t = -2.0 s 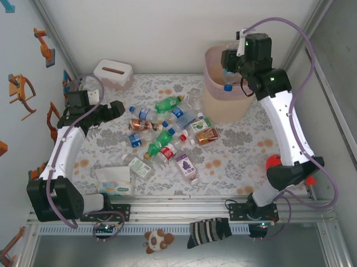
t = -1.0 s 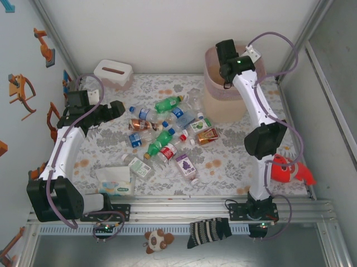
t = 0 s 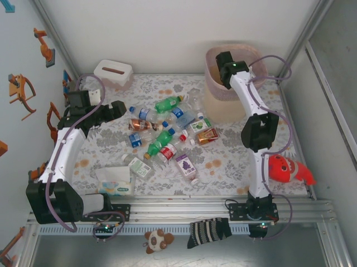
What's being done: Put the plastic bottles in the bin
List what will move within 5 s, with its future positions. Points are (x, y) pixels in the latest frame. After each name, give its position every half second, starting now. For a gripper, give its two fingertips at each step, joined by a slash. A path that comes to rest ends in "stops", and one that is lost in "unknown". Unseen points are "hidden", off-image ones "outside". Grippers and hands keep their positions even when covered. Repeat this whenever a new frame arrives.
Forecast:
robot's right gripper: (233, 85)/(239, 94) (234, 81)/(240, 94) (241, 66)/(246, 80) (243, 55)/(253, 66) (228, 67)/(243, 69) (215, 100)/(227, 99) (193, 142)/(205, 137) (181, 163)/(194, 156) (176, 167)/(190, 160) (177, 167)/(189, 161) (179, 163)/(191, 158)

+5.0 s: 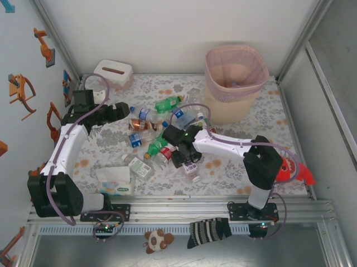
bottle with purple grape label: (189, 166) (194, 159) (197, 140) (210, 102) (222, 64) hidden hidden hidden hidden hidden hidden
robot's left gripper: (113, 114)/(128, 110) (113, 90)/(128, 96) (121, 96)/(133, 110) (122, 97)/(135, 112) (122, 97)/(135, 112) (123, 97)/(136, 112) stops
robot's right gripper: (179, 163)/(191, 157) (183, 155)/(195, 149) (186, 133)/(200, 129) (200, 90)/(215, 87) (222, 45)/(237, 46) (231, 50)/(244, 52) (216, 71)/(227, 74) (210, 90)/(220, 90) (210, 93)/(222, 93) (215, 77)/(229, 78) (219, 70)/(233, 70)

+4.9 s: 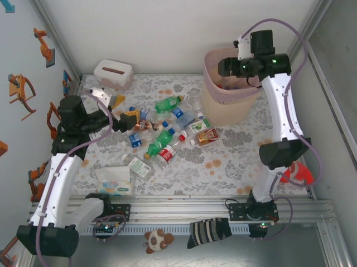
clear bottle with red label: (169, 151) (169, 151) (169, 151) (169, 151) (169, 151) (169, 152) (170, 152) (170, 152) (172, 152) (176, 153) (181, 154)
robot's left gripper: (125, 98)/(139, 113) (124, 98)/(138, 113) (115, 96)/(132, 107) (107, 95)/(127, 105) (104, 95)/(125, 104) stops
robot's right gripper: (220, 69)/(234, 70) (201, 87)/(213, 81) (175, 130)/(183, 121) (150, 153)/(158, 143) (137, 165)/(145, 155) (134, 171)/(142, 160) (134, 172)/(142, 160) (135, 171)/(144, 158) (136, 169)/(145, 157) (137, 171)/(146, 159) (136, 167)/(144, 156)

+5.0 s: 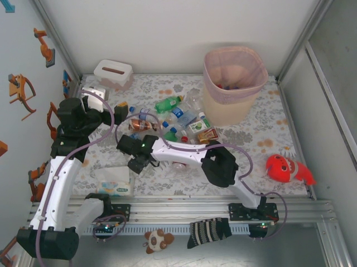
clear bottle with white label: (139, 163) (156, 137) (187, 101) (216, 67) (226, 67) hidden hidden hidden (234, 87) (234, 87) hidden
clear bottle with red label: (181, 154) (188, 155) stops
robot's left gripper: (104, 95)/(125, 104) (104, 94)/(125, 103) (104, 94)/(125, 103) (103, 94)/(124, 103) (103, 94)/(123, 103) (103, 95)/(124, 103) (103, 95)/(124, 103) (103, 95)/(124, 103) (105, 96)/(125, 103) (112, 103)/(128, 104) (124, 125)/(138, 125)
robot's right gripper: (136, 166)/(144, 156) (152, 138)/(162, 130) (185, 109)/(198, 103) (213, 71)/(228, 67) (229, 67)/(243, 63) (233, 85)/(245, 80) (235, 94)/(247, 90) (230, 96)/(245, 93) (231, 81)/(248, 80) (232, 71)/(249, 72) (231, 84)/(247, 85)

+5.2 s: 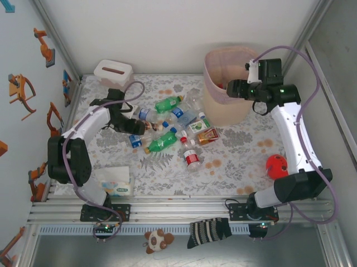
blue-label bottle with white cap: (140, 139) (140, 140) (140, 142) (142, 136) (151, 120) (160, 109) (163, 112) (166, 116) (168, 118) (171, 114) (197, 87)
robot's left gripper: (131, 130)/(142, 133) (135, 135)/(144, 145) (137, 139)/(143, 148) (138, 135)/(144, 143) (148, 119)/(154, 128) (162, 108)/(164, 120) (171, 115)/(167, 129) (173, 119)/(168, 134) (174, 120)/(168, 135) (171, 115)/(166, 136) (161, 110)/(162, 132)
robot's right gripper: (230, 88)/(245, 90) (228, 89)/(244, 91) (228, 90)/(244, 91) (229, 90)/(244, 92) (218, 90)/(230, 89) (193, 103)/(199, 93) (173, 117)/(174, 100) (168, 126)/(165, 108) (167, 124)/(165, 111) (168, 121)/(168, 108) (186, 85)/(194, 75)

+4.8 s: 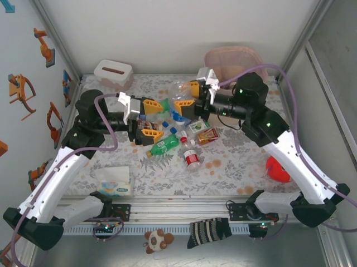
blue-label bottle with white cap: (180, 102) (223, 63) (231, 65) (225, 79) (226, 86) stops
robot's left gripper: (162, 111)/(162, 134) (161, 111)/(163, 133) (160, 114)/(162, 135) (160, 114)/(162, 135) (160, 114)/(162, 135) (160, 112)/(163, 132) (155, 108)/(165, 118) (159, 131)/(169, 141) (158, 140)/(165, 149) (157, 144)/(163, 153) (158, 145)/(164, 152)
robot's right gripper: (175, 103)/(180, 91) (219, 54)/(230, 51) (227, 52)/(238, 52) (218, 72)/(228, 72) (214, 80)/(228, 80) (218, 74)/(231, 74) (227, 73)/(241, 72) (232, 83)/(245, 82) (232, 85)/(245, 85) stops

